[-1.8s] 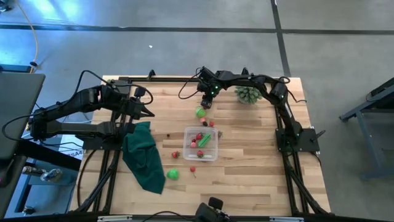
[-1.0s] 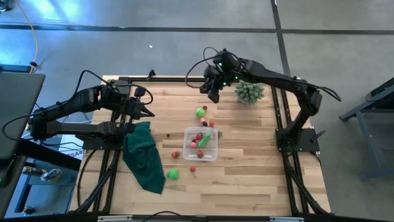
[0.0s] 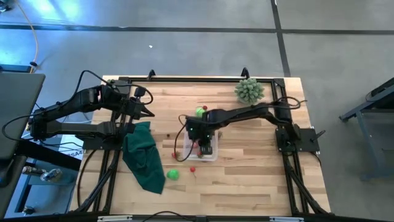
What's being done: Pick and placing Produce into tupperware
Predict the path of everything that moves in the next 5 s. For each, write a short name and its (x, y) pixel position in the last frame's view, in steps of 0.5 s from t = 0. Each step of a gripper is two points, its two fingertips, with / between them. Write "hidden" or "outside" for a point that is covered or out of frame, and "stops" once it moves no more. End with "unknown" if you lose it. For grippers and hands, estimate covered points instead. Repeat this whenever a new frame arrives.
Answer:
robot's right gripper: (200, 145)/(200, 142) (197, 146)/(197, 142) (196, 145)/(196, 140) (193, 132)/(193, 127) (199, 104)/(200, 100) (208, 108)/(208, 104) (212, 106)/(212, 102) (208, 108)/(208, 104) (206, 110)/(205, 106) stops

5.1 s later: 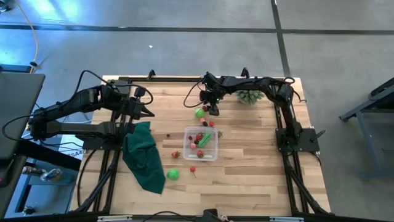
robot's right gripper: (204, 111)/(203, 105) (204, 111)/(204, 106) (203, 113)/(203, 108) (203, 112)/(203, 109) (205, 110)/(205, 107) (202, 102)/(202, 99) (198, 121)/(197, 118) (195, 140)/(195, 136) (195, 141)/(195, 137) (194, 142)/(194, 137) (192, 142)/(192, 136)

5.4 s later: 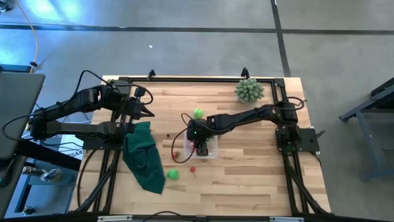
clear plastic container: (201, 141) (201, 142) (202, 148) stops
robot's right gripper: (193, 146)/(193, 139) (197, 154)/(196, 147) (200, 164)/(198, 158) (194, 153)/(192, 146) (191, 119)/(187, 112) (199, 111)/(195, 106) (203, 107)/(200, 102) (199, 108)/(200, 102) (193, 110)/(198, 108) (195, 110)/(203, 111) (195, 109)/(203, 109)

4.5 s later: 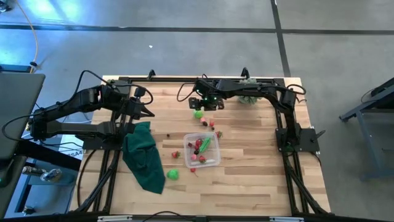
robot's right gripper: (196, 110)/(203, 110) (195, 109)/(203, 109) (191, 108)/(198, 110) (189, 103)/(196, 105) (193, 109)/(201, 111) (192, 110)/(200, 112) (192, 111)/(202, 113) stops

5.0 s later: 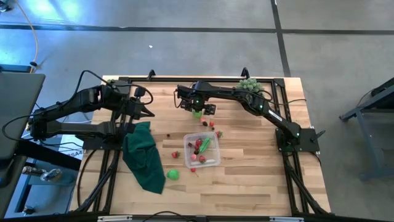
light green toy cabbage: (197, 113) (197, 113) (197, 113) (197, 112) (198, 109) (199, 107) (198, 126) hidden hidden hidden (201, 154)
robot's right gripper: (192, 112)/(203, 114) (192, 112)/(202, 115) (193, 113)/(201, 115) (193, 113)/(201, 115) (191, 110)/(200, 110) (194, 109)/(202, 105) (190, 130)/(198, 124) (199, 147)/(205, 139) (198, 157)/(203, 149) (195, 157)/(200, 150) (194, 157)/(200, 149)

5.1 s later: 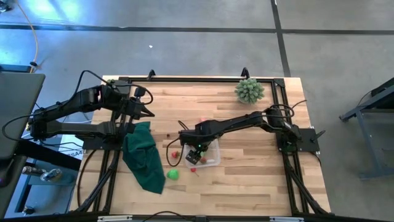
robot's right gripper: (195, 158)/(200, 149) (194, 147)/(201, 139) (196, 114)/(205, 110) (195, 116)/(205, 114) (198, 119)/(207, 115) (197, 123)/(206, 119) (196, 122)/(205, 118) (197, 122)/(206, 118) (198, 123)/(204, 120) stops

